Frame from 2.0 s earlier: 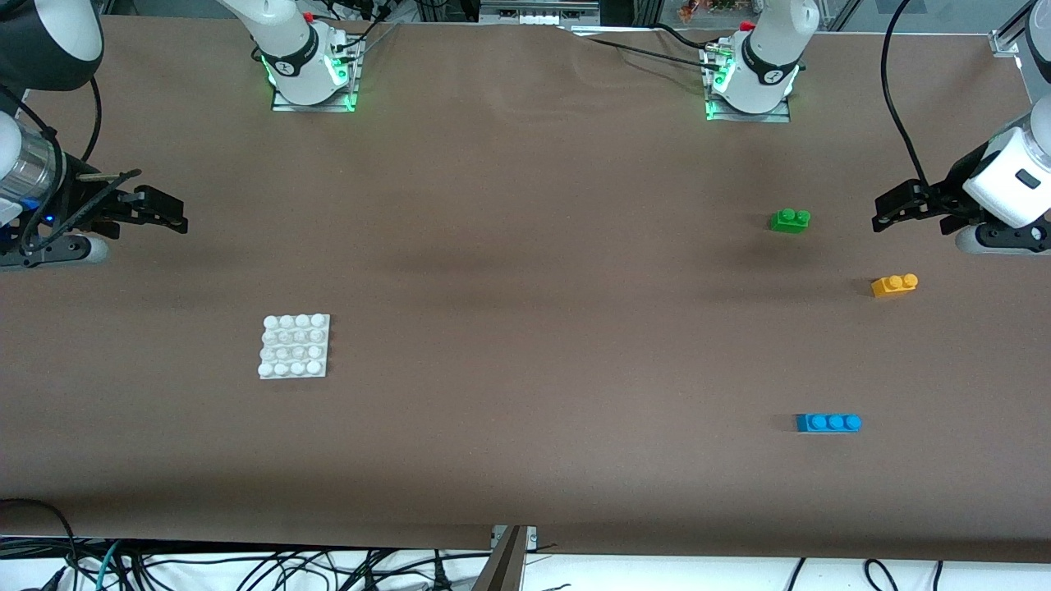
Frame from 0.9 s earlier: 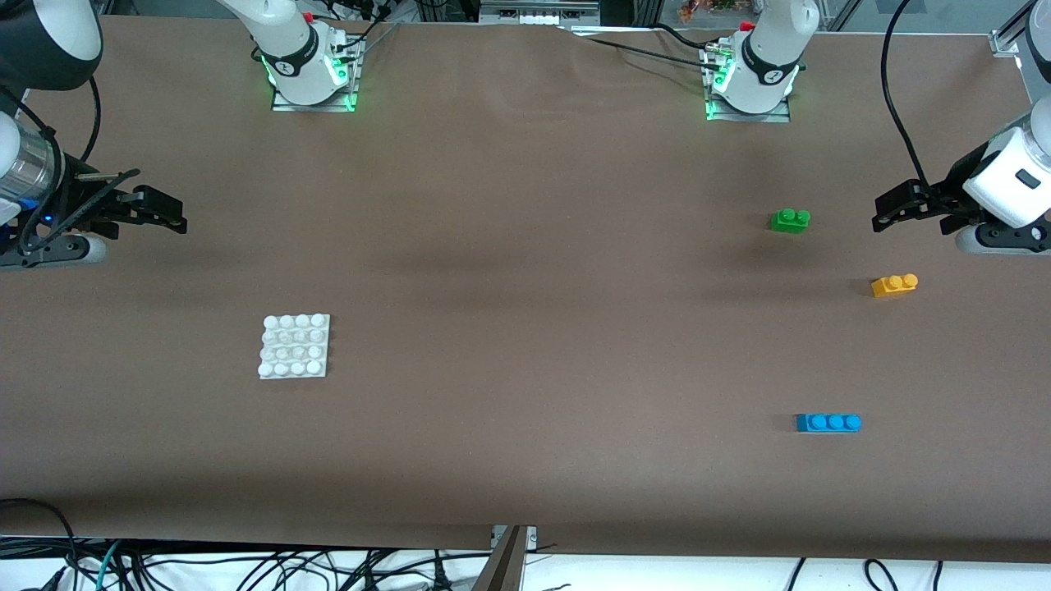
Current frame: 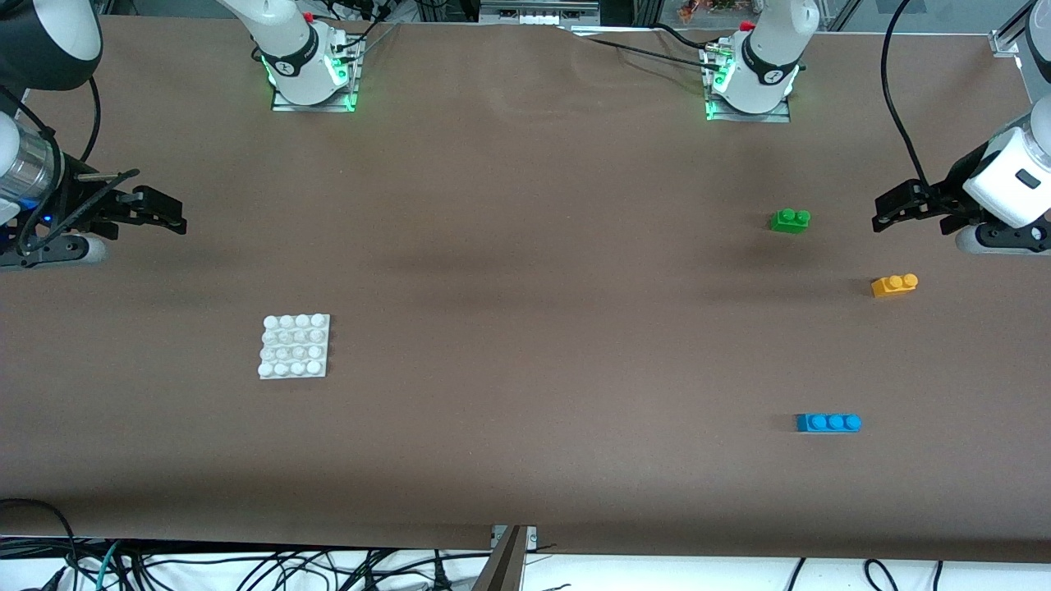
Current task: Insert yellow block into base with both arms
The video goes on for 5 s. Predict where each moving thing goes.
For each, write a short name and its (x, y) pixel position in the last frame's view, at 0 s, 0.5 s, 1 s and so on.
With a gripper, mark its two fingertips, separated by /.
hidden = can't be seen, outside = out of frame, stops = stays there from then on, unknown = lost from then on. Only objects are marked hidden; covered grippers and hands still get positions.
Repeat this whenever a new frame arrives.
robot's right gripper: (119, 233)/(181, 228) (119, 233)/(181, 228) (119, 233)/(181, 228) (121, 234)/(183, 229) (161, 287)/(217, 284) (209, 330)/(256, 329) (231, 338)/(273, 340) (241, 342)/(282, 344) (246, 345)/(285, 347) (250, 347)/(288, 349) (262, 350)/(294, 352)

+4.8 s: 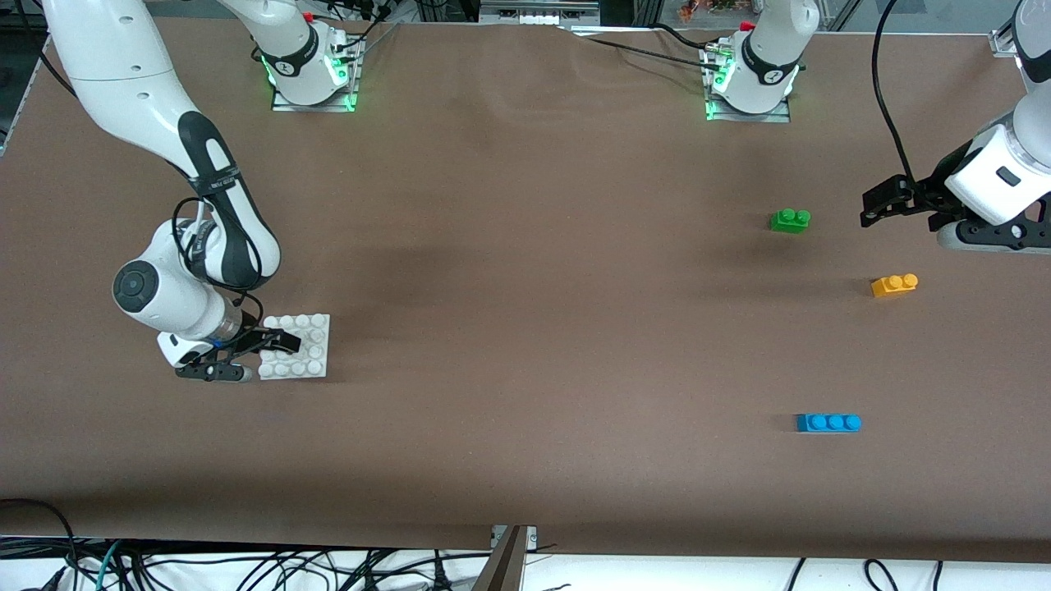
white studded base: (294, 346) (300, 348) (306, 349) (320, 350) (341, 350) (363, 350) (389, 345) (418, 337) (443, 332) (466, 330) (487, 330)
robot's right gripper: (258, 348)/(291, 351) (263, 350)/(294, 352) (271, 351)/(298, 353) (284, 352)/(311, 353) (308, 356)/(336, 355) (330, 354)/(358, 354) (351, 349)/(378, 349) (383, 340)/(411, 339) (410, 335)/(438, 335) (431, 333)/(459, 333) (454, 333)/(481, 334)

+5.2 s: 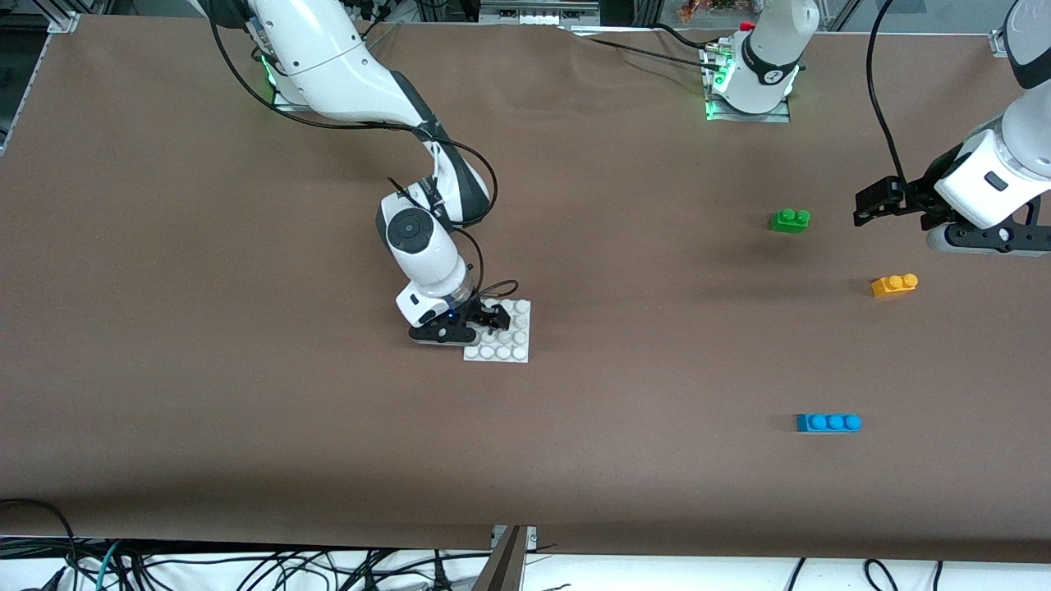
white studded base: (498, 330) (518, 326) (539, 322) (560, 309) (578, 295) (585, 288) stops
robot's left gripper: (858, 219)/(920, 222) (858, 219)/(920, 222) (858, 219)/(920, 222) (858, 219)/(920, 222) (858, 219)/(920, 222) (859, 219)/(920, 222) (859, 220)/(921, 222) (858, 219)/(919, 222) (879, 227)/(942, 226) (920, 252)/(981, 247) (936, 289)/(992, 283)
robot's right gripper: (464, 331)/(491, 333) (481, 326)/(509, 328) (504, 320)/(532, 322) (526, 311)/(553, 312) (547, 297)/(574, 297) (552, 293)/(581, 293) (540, 306)/(581, 308) (454, 308)/(502, 314) (305, 267)/(355, 271) (174, 223)/(230, 225) (135, 204)/(195, 206)

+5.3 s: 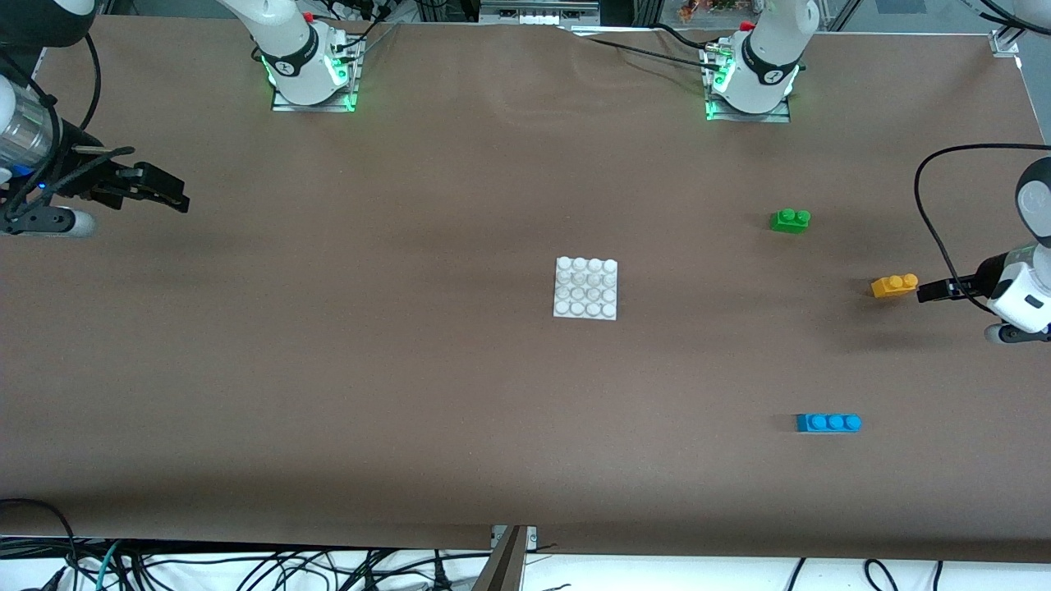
yellow block: (893, 286) (893, 286) (893, 286) (893, 286) (893, 286) (894, 286) (899, 285) (904, 284) (849, 294) (741, 292) (656, 283)
robot's left gripper: (922, 296)/(974, 290) (895, 298)/(941, 292) (886, 290)/(929, 283) (880, 284)/(921, 278) (884, 284)/(918, 282) (885, 285)/(917, 282) (889, 285)/(917, 283) (902, 280)/(932, 278) (857, 294)/(889, 299) (730, 285)/(763, 289) (633, 278)/(665, 280)
robot's right gripper: (125, 204)/(185, 206) (110, 203)/(172, 207) (99, 199)/(162, 203) stops

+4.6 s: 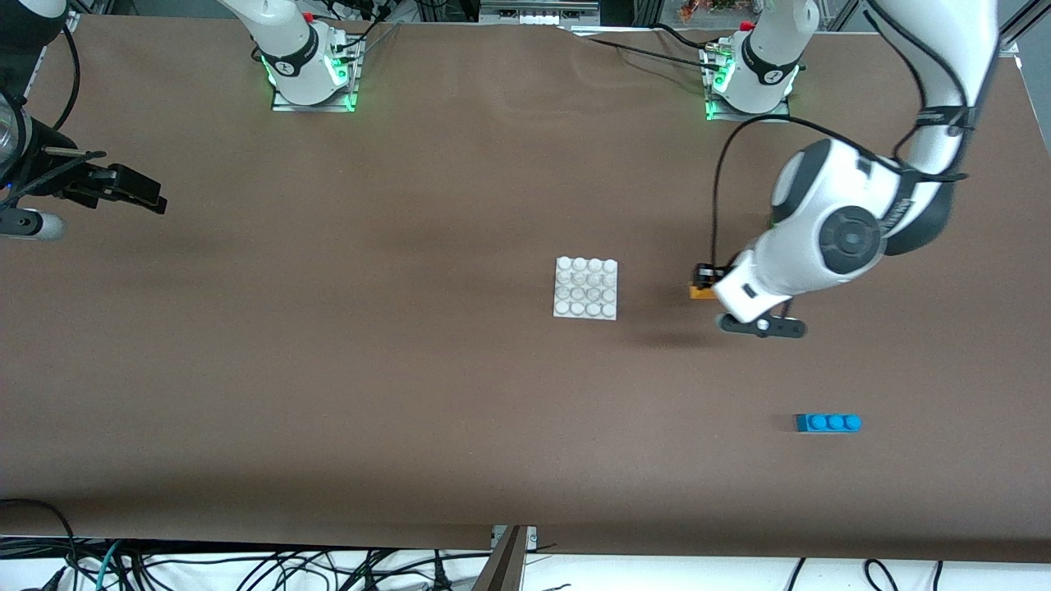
yellow block: (709, 289) (637, 281) (593, 276) hidden hidden hidden hidden hidden hidden (593, 274) (593, 274)
robot's left gripper: (701, 283)/(733, 287) (612, 276)/(643, 278) (577, 271)/(606, 273) (577, 276)/(607, 280) (575, 273)/(603, 277) (575, 273)/(603, 277) (575, 270)/(604, 275) (579, 270)/(607, 275) (573, 271)/(616, 278) (611, 265)/(662, 267) (714, 262)/(771, 252)

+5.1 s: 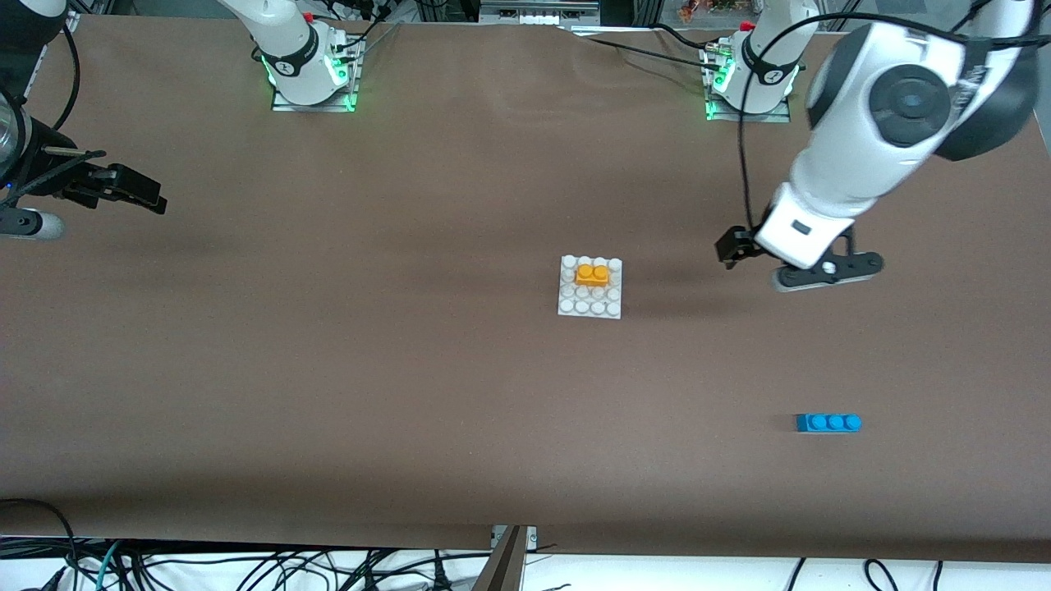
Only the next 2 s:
robot's left gripper: (729, 262)/(786, 253) (855, 256)/(915, 255) (894, 225)/(959, 224) stops

